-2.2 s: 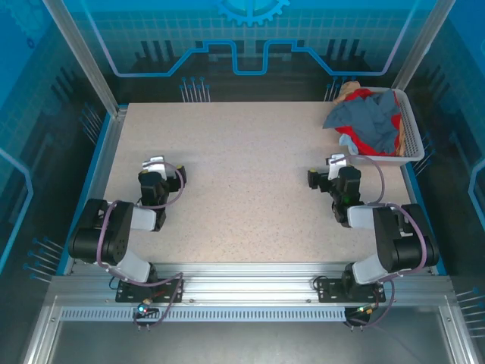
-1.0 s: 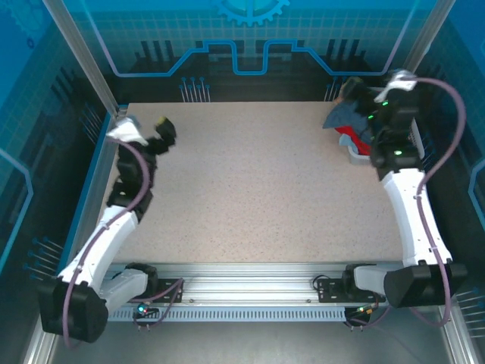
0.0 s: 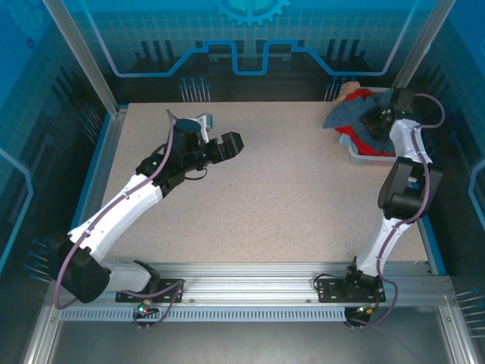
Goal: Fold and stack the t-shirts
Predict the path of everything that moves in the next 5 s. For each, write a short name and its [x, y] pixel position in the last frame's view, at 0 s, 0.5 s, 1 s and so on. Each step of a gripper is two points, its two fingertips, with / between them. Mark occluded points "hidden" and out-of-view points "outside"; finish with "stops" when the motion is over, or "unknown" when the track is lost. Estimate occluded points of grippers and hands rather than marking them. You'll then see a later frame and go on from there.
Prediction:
dark blue t-shirt: [368, 119] [368, 120] [359, 114] [270, 151] [223, 178] [218, 182] [218, 182] [217, 183] [208, 174] [206, 184] [209, 190]
robot's left gripper: [220, 149]/[241, 141] [222, 143]/[241, 136] [215, 146]/[235, 139] [180, 153]/[205, 143] [179, 183]/[200, 175] [213, 194]/[233, 190] [231, 198]/[253, 200] [236, 210]/[236, 211] [186, 198]/[186, 198] [173, 213]/[173, 213] [169, 218]/[169, 218]
robot's right gripper: [363, 121]/[369, 129] [368, 122]/[368, 122] [371, 49]/[371, 49] [243, 82]/[243, 82] [245, 161]/[258, 165] [275, 178]/[288, 185] [279, 181]/[292, 189] [279, 175]/[291, 182] [259, 172]/[271, 178] [255, 186]/[267, 195] [244, 194]/[245, 194]

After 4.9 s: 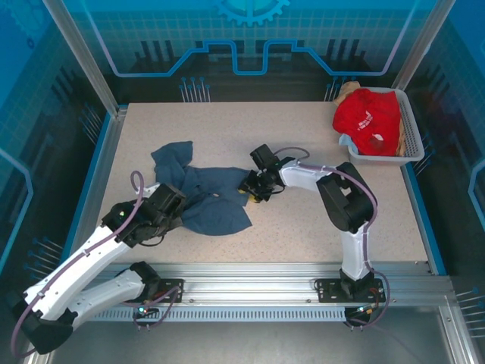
dark blue t-shirt: [205, 191] [227, 186] [231, 173] [230, 176] [230, 176] [229, 176] [228, 167] [226, 158] [223, 165] [231, 155] [237, 147]
robot's left gripper: [170, 217]/[170, 217] [163, 205]/[163, 205] [163, 160]/[163, 160] [155, 182]/[156, 182] [160, 179]/[160, 178] [162, 176]/[163, 176] [161, 157]/[162, 157] [125, 132]/[125, 131] [127, 77]/[127, 76] [164, 145]/[173, 134] [170, 200]/[179, 190]
robot's right gripper: [241, 192]/[249, 197] [270, 150]/[270, 150] [303, 120]/[304, 120] [295, 141]/[297, 142] [307, 168]/[316, 174] [294, 169]/[300, 173] [300, 155]/[300, 155] [332, 128]/[332, 128] [329, 116]/[330, 116] [306, 140]/[319, 152] [310, 171]/[325, 183]

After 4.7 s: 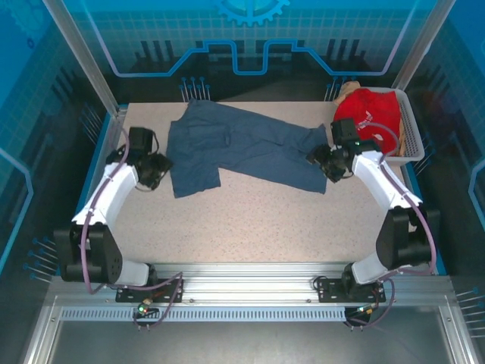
dark blue t-shirt: [237, 147] [237, 147] [238, 149] [238, 152] [235, 142] [215, 138] [209, 140] [220, 110] [223, 95] [240, 158] [245, 174]
robot's left gripper: [159, 180]/[168, 168] [174, 194]/[183, 186] [177, 186]/[177, 186] [172, 188]/[172, 188] [162, 141]/[162, 141] [98, 67]/[98, 67] [107, 29]/[107, 29] [106, 3]/[106, 3] [112, 101]/[113, 101] [179, 229]/[180, 229] [184, 229]/[184, 228]
robot's right gripper: [310, 161]/[324, 173] [310, 172]/[325, 183] [316, 178]/[328, 189] [318, 189]/[325, 195] [320, 146]/[320, 146] [347, 98]/[347, 98] [333, 85]/[334, 85] [328, 46]/[328, 47] [337, 82]/[337, 82] [334, 179]/[335, 179] [341, 207]/[341, 207]

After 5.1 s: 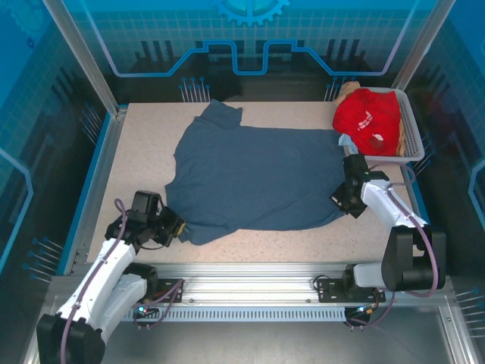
dark blue t-shirt: [246, 175] [246, 175] [246, 176] [248, 171] [247, 173] [247, 175] [247, 178] [246, 178] [234, 168] [227, 162] [227, 163]
robot's left gripper: [183, 225]/[183, 225] [180, 240]/[180, 240] [182, 244]/[182, 244] [178, 221]/[178, 220] [177, 206]/[177, 206] [171, 239]/[172, 239] [173, 202]/[179, 196] [192, 184]/[194, 182] [173, 166]/[175, 161] [168, 210]/[178, 199] [169, 243]/[178, 232]
robot's right gripper: [342, 208]/[342, 208] [349, 211]/[349, 211] [349, 217]/[349, 217] [347, 204]/[347, 204] [342, 211]/[342, 211] [346, 230]/[346, 231] [337, 204]/[347, 211] [315, 195]/[323, 200] [292, 166]/[300, 171] [304, 174]/[316, 181] [314, 202]/[326, 210]

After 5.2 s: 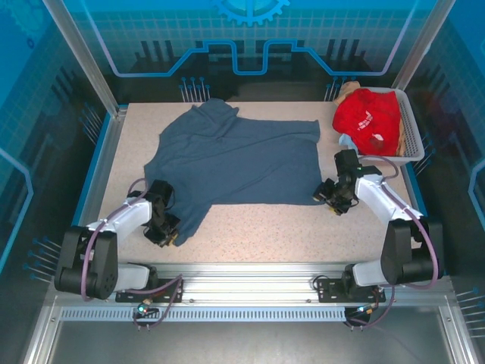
dark blue t-shirt: [227, 163] [227, 164] [227, 164] [232, 170] [241, 179] [246, 176] [246, 167] [246, 164] stops
robot's left gripper: [172, 241]/[173, 239] [174, 234]/[174, 234] [175, 234]/[175, 234] [176, 236]/[176, 235] [177, 250]/[177, 250] [186, 205]/[186, 205] [191, 169]/[191, 169] [190, 156]/[190, 155] [188, 147]/[188, 147] [189, 145]/[189, 145] [176, 149]/[190, 141]
robot's right gripper: [317, 199]/[329, 208] [320, 205]/[328, 212] [321, 206]/[324, 209] [328, 212]/[329, 212] [338, 240]/[338, 240] [341, 233]/[341, 234] [341, 210]/[341, 210] [342, 204]/[342, 204] [342, 196]/[343, 196] [342, 190]/[342, 190] [336, 175]/[345, 185]

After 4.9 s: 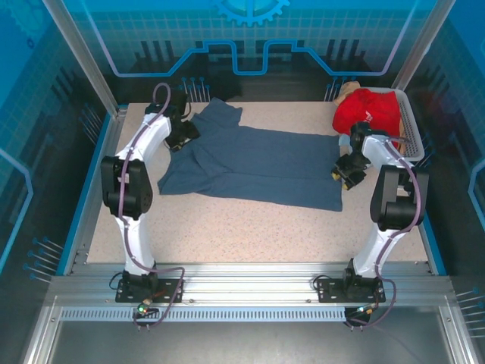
dark blue t-shirt: [246, 161] [246, 161] [246, 161] [247, 161] [246, 165] [247, 177] stops
robot's left gripper: [180, 147]/[193, 139] [156, 198]/[166, 186] [165, 195]/[169, 189] [162, 184]/[163, 184] [159, 189]/[159, 188] [161, 222]/[164, 218] [157, 208]/[163, 202] [166, 220]/[171, 216] [159, 209]/[161, 208] [175, 194]/[184, 187] [204, 201]/[209, 195]
robot's right gripper: [336, 179]/[343, 186] [334, 202]/[345, 214] [331, 211]/[339, 221] [337, 205]/[337, 205] [341, 209]/[341, 210] [346, 215]/[346, 215] [335, 198]/[344, 203] [318, 213]/[326, 217] [323, 214]/[329, 218] [303, 190]/[312, 194] [285, 186]/[293, 190]

